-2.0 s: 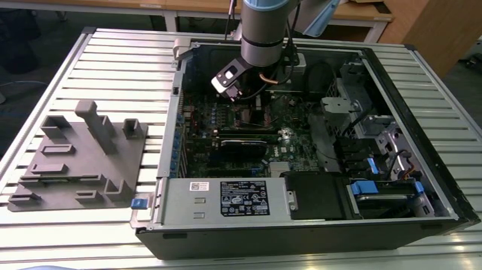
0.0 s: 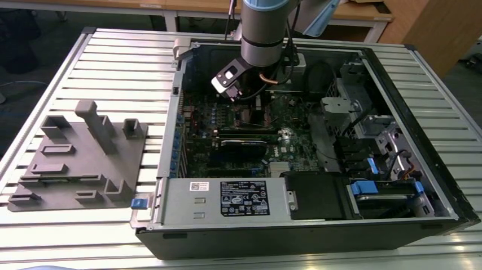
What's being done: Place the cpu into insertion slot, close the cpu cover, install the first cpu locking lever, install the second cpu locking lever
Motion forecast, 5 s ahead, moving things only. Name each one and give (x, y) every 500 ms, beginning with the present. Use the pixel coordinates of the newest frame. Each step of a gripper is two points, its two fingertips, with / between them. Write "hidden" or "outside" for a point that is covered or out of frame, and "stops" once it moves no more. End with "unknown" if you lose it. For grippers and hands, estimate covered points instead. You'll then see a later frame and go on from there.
gripper: (254, 126)/(253, 112) (254, 126)/(253, 112) (254, 126)/(253, 112) (254, 126)/(253, 112) (254, 126)/(253, 112) (254, 126)/(253, 112) (254, 127)/(253, 111) (254, 128)/(253, 108) (254, 128)/(253, 106) (255, 124)/(254, 103) (256, 121)/(254, 100)

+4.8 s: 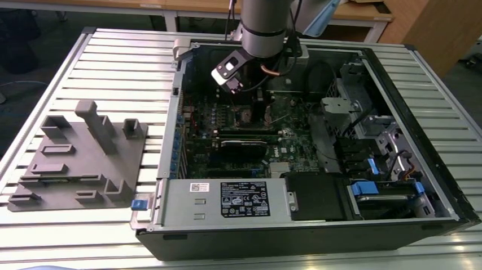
gripper: (255, 122)/(254, 101) (256, 119)/(255, 98) (257, 116)/(255, 95) (257, 115)/(255, 93) (257, 115)/(255, 93) (257, 115)/(255, 93) (257, 115)/(255, 93) (257, 114)/(255, 95) (256, 112)/(255, 99) (256, 109)/(256, 102) (256, 106)/(256, 105)

